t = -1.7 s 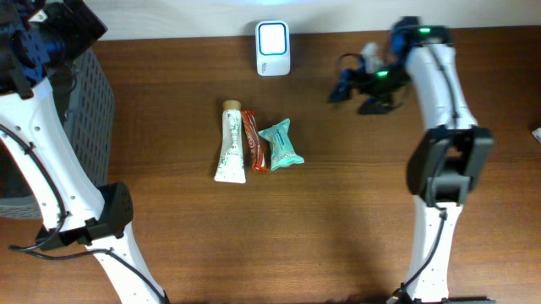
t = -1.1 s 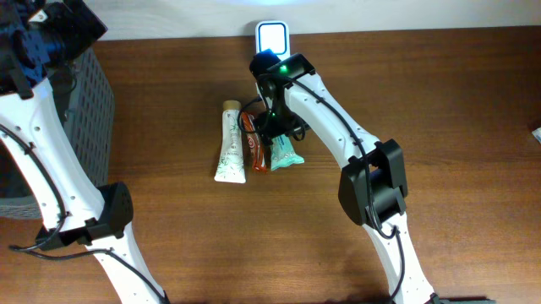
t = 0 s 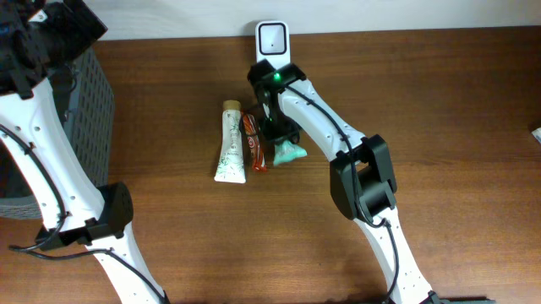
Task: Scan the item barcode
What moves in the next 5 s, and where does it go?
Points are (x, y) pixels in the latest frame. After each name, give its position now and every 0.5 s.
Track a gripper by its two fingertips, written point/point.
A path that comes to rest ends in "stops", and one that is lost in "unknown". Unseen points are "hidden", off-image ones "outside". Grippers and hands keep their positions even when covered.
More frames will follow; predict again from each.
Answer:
teal packet: (285, 144) (272, 58) (339, 32) (477, 92) (538, 136) hidden hidden (535, 144) stops
red snack bar: (254, 140) (254, 140) (254, 140) (254, 140) (254, 140) (254, 140) (254, 140) (254, 140) (258, 142) (288, 144) (320, 144)
right gripper: (272, 142)/(290, 138) (265, 64)/(280, 60) (334, 34)/(348, 35) (418, 46)/(434, 52) outside outside (399, 67)/(427, 89) (254, 135)/(275, 132) (250, 151)/(267, 147) (298, 140)/(313, 142) (336, 129)/(357, 135)

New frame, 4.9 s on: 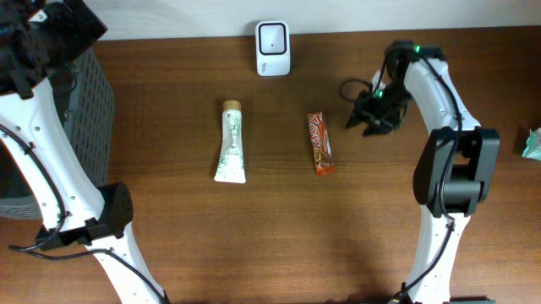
red snack bar: (320, 144) (319, 140) (300, 83) (388, 103) (503, 142) (530, 169) (532, 178) stops
white tube with gold cap: (231, 143) (231, 143) (231, 143) (231, 143) (231, 143) (231, 143) (231, 143) (231, 143) (232, 142) (284, 50) (344, 59)
right gripper: (347, 126)/(365, 134) (306, 134)/(334, 134) (293, 84)/(308, 84) (384, 101)/(395, 105) (502, 134)/(511, 143) outside (380, 95)/(408, 115) (249, 112)/(277, 113) (224, 141)/(240, 139) (277, 51)/(292, 51) (337, 60)/(352, 62)

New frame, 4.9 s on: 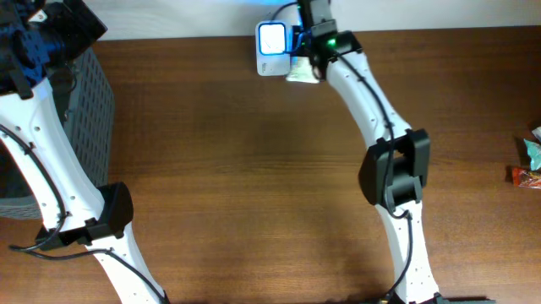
white tube with gold cap: (304, 45) (504, 117) (522, 143) hidden hidden (511, 139) stops
left gripper: (46, 19)/(91, 44) (46, 19)/(91, 44) (46, 19)/(91, 44) (46, 19)/(91, 44) (46, 19)/(91, 44) (46, 19)/(91, 44) (46, 19)/(91, 44) (46, 19)/(91, 44) (46, 19)/(91, 44) (46, 19)/(91, 44) (75, 36)/(131, 38)
right gripper: (297, 49)/(312, 49) (499, 103)/(511, 113) (514, 95)/(539, 108) (409, 169)/(414, 131) (399, 175)/(401, 133) (378, 189)/(412, 166) (364, 190)/(415, 178) stops

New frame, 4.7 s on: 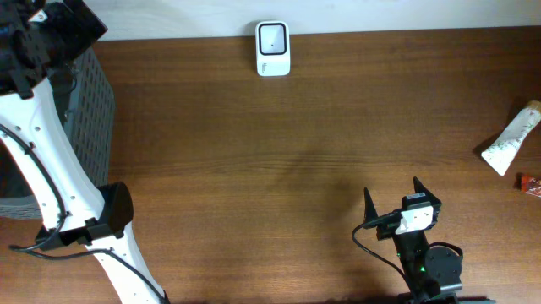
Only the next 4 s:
left gripper: (46, 19)/(91, 44) (96, 50)/(159, 39) (143, 112)/(208, 111) (150, 172)/(202, 175) (142, 189)/(191, 189) stops
right gripper: (366, 187)/(415, 177) (366, 187)/(415, 177) (366, 187)/(415, 177) (366, 187)/(415, 177) (366, 187)/(415, 177) (366, 187)/(415, 177) (368, 186)/(418, 177) (376, 183)/(426, 178) (383, 181)/(433, 179)

